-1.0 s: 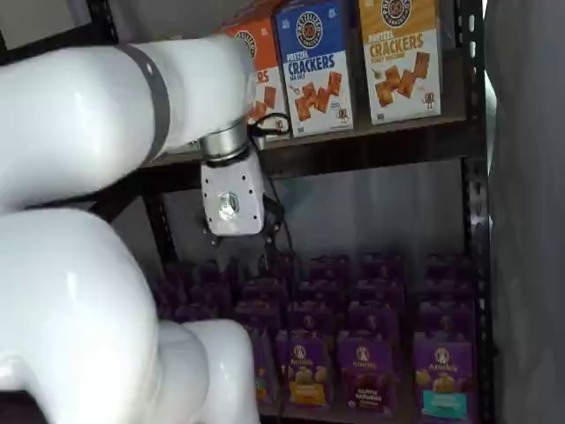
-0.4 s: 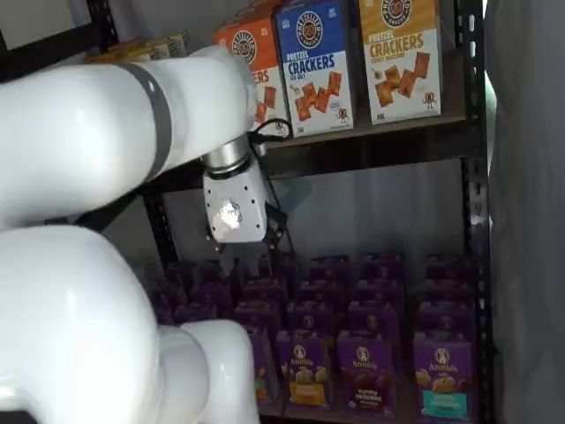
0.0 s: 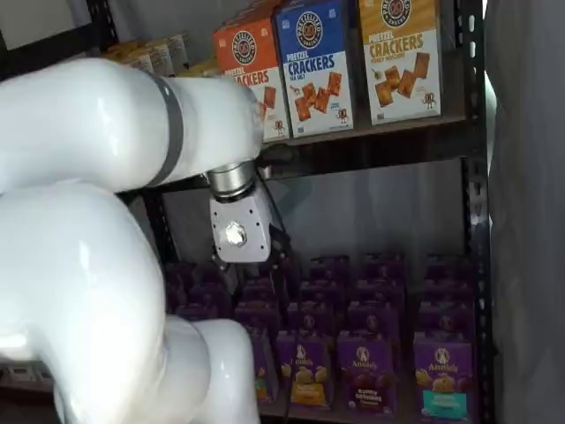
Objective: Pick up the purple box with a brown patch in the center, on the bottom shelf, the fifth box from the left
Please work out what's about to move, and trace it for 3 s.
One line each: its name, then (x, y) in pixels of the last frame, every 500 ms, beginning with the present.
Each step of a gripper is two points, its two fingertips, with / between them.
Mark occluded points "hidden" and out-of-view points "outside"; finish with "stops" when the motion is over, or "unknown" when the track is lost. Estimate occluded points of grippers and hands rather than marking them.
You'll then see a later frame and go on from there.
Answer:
gripper: (236, 286)/(278, 286) (242, 313)/(281, 314) (250, 332)/(289, 334) (262, 349)/(299, 351) (272, 361)/(309, 362) (281, 368)/(316, 369) (292, 368)/(326, 368)

